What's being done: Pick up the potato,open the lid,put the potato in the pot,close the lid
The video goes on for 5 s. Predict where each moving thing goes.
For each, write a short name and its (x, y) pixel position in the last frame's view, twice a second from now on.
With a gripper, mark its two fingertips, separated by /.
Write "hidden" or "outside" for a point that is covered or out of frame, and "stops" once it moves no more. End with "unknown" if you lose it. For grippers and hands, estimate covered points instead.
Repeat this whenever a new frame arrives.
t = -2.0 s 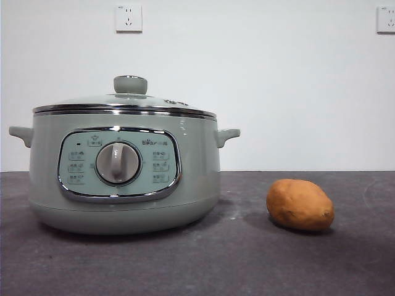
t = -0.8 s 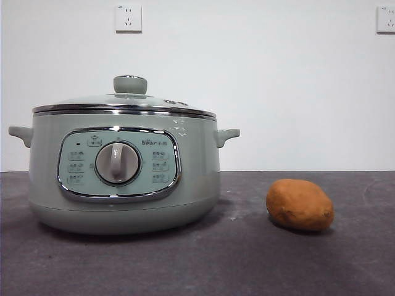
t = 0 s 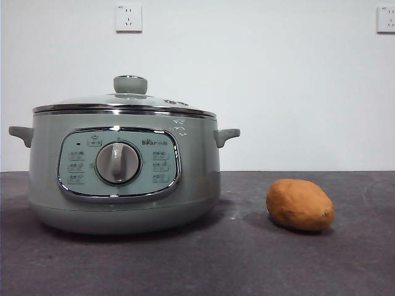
orange-brown potato: (300, 205) (300, 205) (300, 205) (301, 203) (315, 171) (348, 106) (350, 106) (351, 105) (305, 87) (208, 52) hidden
left gripper: outside outside outside outside outside (88, 51)/(123, 29) (110, 82)/(143, 73) (115, 88)/(147, 82) outside outside outside
right gripper: outside (381, 39)/(394, 54) (271, 134)/(333, 143) (261, 201)/(322, 197) (283, 172)/(334, 165) (313, 107)/(372, 97) (316, 107)/(375, 97) (316, 107)/(375, 96) (275, 80)/(335, 81) (183, 41)/(234, 56) (132, 132)/(173, 137)

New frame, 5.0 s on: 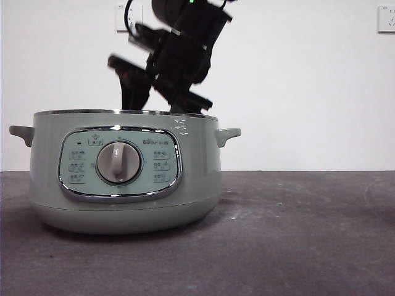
glass pot lid with knob: hidden hidden hidden hidden (91, 22) (125, 68) (127, 93) (127, 100) stops
left gripper: outside outside outside outside outside (120, 49)/(151, 49) (120, 81)/(151, 79) (118, 91)/(149, 86) (113, 92)/(150, 85) outside outside
right gripper: (130, 136)/(171, 141) (124, 153)/(166, 158) (126, 129)/(169, 132) outside outside outside outside outside outside outside (333, 23)/(394, 37)

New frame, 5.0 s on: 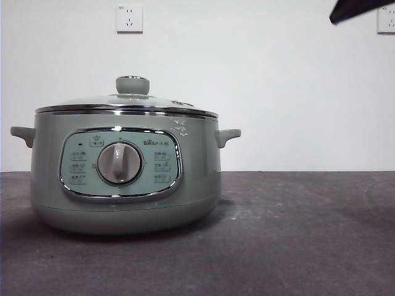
right gripper: (333, 23)/(394, 37) (335, 38)/(394, 52) (335, 38)/(394, 52) (335, 38)/(394, 52) (335, 38)/(394, 52) (341, 26)/(394, 41) outside outside outside outside outside

